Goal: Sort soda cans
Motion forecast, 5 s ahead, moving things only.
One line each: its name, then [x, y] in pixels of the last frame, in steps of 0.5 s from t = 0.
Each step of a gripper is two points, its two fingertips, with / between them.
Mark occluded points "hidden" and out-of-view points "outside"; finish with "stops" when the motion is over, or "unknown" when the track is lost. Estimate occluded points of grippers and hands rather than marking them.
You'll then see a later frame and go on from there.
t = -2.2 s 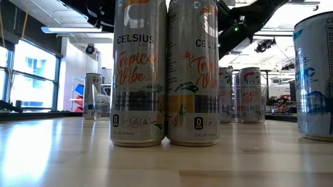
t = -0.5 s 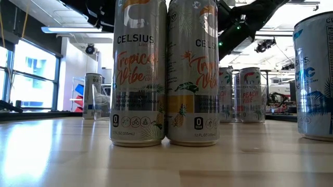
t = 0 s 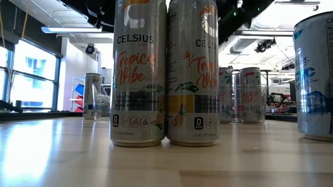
blue and white Arctic Vibe can: [318, 76] [318, 76] [317, 76] [316, 77] [287, 81] [252, 83] [237, 84] [228, 85] [221, 86] hidden hidden
robot's left gripper: [135, 33]/[141, 29] [135, 34]/[141, 29] [141, 28]/[146, 19] [164, 34]/[167, 21] [164, 34]/[167, 22] [166, 30]/[168, 16] [174, 37]/[177, 26] [187, 28]/[191, 12] [217, 52]/[228, 43] [217, 55]/[228, 42] [210, 54]/[216, 48]
robot's right gripper: [180, 63]/[186, 67] outside outside outside [297, 63]/[282, 61] [261, 98]/[253, 88] [205, 85]/[210, 78] [234, 66]/[238, 63] [247, 84]/[244, 86] [229, 86]/[227, 87] [252, 70]/[247, 75]

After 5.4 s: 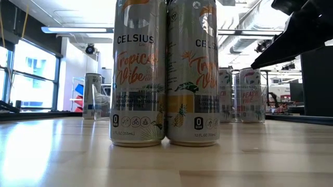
robot's left gripper: [172, 14]/[176, 7] [175, 56]/[179, 52] [173, 71]/[179, 66] [175, 71]/[180, 65] [161, 40]/[167, 35] [104, 45]/[114, 42] [90, 74]/[103, 72] [90, 87]/[102, 87] [97, 53]/[104, 50] [156, 43]/[162, 39] [187, 68]/[193, 66]
robot's right gripper: [254, 63]/[251, 68] [253, 63]/[251, 67] [252, 62]/[250, 67] [244, 66]/[245, 68] [250, 58]/[250, 62] [247, 57]/[247, 60] [244, 55]/[245, 60] [244, 55]/[245, 60] [244, 54]/[245, 59] [241, 52]/[243, 56] [240, 50]/[243, 56]

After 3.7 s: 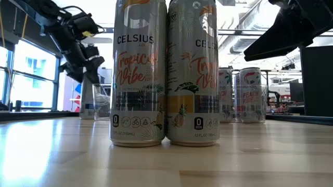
robot's left gripper: [90, 86]/[99, 85] [116, 32]/[122, 26] [177, 52]/[183, 49] [190, 74]/[197, 72] [189, 85]/[198, 82] [188, 73]/[198, 70] outside [149, 3]/outside outside [28, 10]/outside outside
robot's right gripper: [244, 55]/[245, 60] [242, 53]/[244, 57] [240, 51]/[242, 56] [240, 50]/[243, 56] [240, 51]/[243, 56] [240, 51]/[243, 56] [241, 52]/[243, 56] [240, 67]/[242, 66] [236, 68]/[239, 67] [235, 66]/[238, 66] [234, 64]/[237, 63]

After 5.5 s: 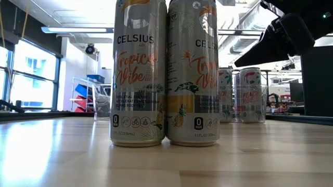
clear plastic bin: [121, 102] [121, 102] [121, 102] [121, 102] [121, 102] [123, 98] [126, 97] [127, 102] stops
robot's left gripper: outside outside outside [10, 17]/[4, 2] [128, 26]/[129, 20] [152, 62]/[151, 62] [151, 65]/[150, 65] [157, 49]/[157, 49] [167, 66]/[165, 65] [173, 75]/[170, 74] [179, 74]/[177, 72]
robot's right gripper: [234, 65]/[236, 63] [235, 65]/[236, 63] [234, 65]/[237, 64] [233, 63]/[236, 63] [231, 58]/[235, 61] [229, 54]/[234, 62] [227, 57]/[232, 64] [227, 56]/[232, 64] [226, 55]/[232, 64] [225, 57]/[231, 65] [225, 58]/[231, 66]

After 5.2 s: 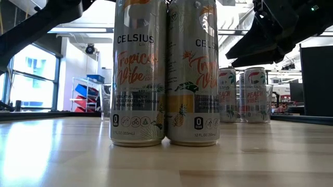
robot's left gripper: [180, 74]/[177, 72] [173, 64]/[170, 61] [157, 65]/[156, 61] [125, 68]/[130, 67] [126, 64]/[131, 60] [131, 55]/[134, 49] [131, 50]/[134, 44] [131, 50]/[135, 44] [129, 50]/[134, 43] [113, 71]/[120, 66] [114, 70]/[121, 64]
robot's right gripper: [225, 58]/[232, 66] [227, 60]/[233, 66] [245, 31]/[246, 36] [240, 31]/[244, 29] [248, 63]/[253, 63] [248, 88]/[254, 87] [246, 99]/[250, 99] [236, 98]/[240, 98] [240, 92]/[244, 92] [245, 96]/[249, 96] [239, 99]/[243, 99]

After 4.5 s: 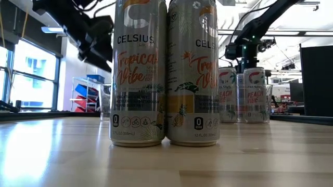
orange and silver Tropical Vibe can: [138, 71] [138, 71] [138, 71] [138, 71] [142, 72] [144, 72] [145, 72] [151, 70] [152, 70] [133, 56] [118, 48]
orange and silver Tropical Vibe can: [193, 72] [193, 72] [193, 72] [193, 72] [196, 72] [196, 72] [196, 72] [199, 72] stops
robot's left gripper: [113, 71]/[120, 66] [114, 70]/[121, 64] [116, 63]/[123, 57] [123, 15]/[122, 3] [134, 28]/[124, 3] [100, 22]/outside [133, 33]/outside [157, 34]/outside [167, 33]/outside [163, 25]/outside outside
robot's right gripper: [245, 96]/[249, 96] [239, 99]/[243, 99] [242, 82]/[246, 81] [236, 34]/[239, 36] outside outside/[241, 0] [234, 5]/[230, 13] outside outside/[204, 21] outside outside

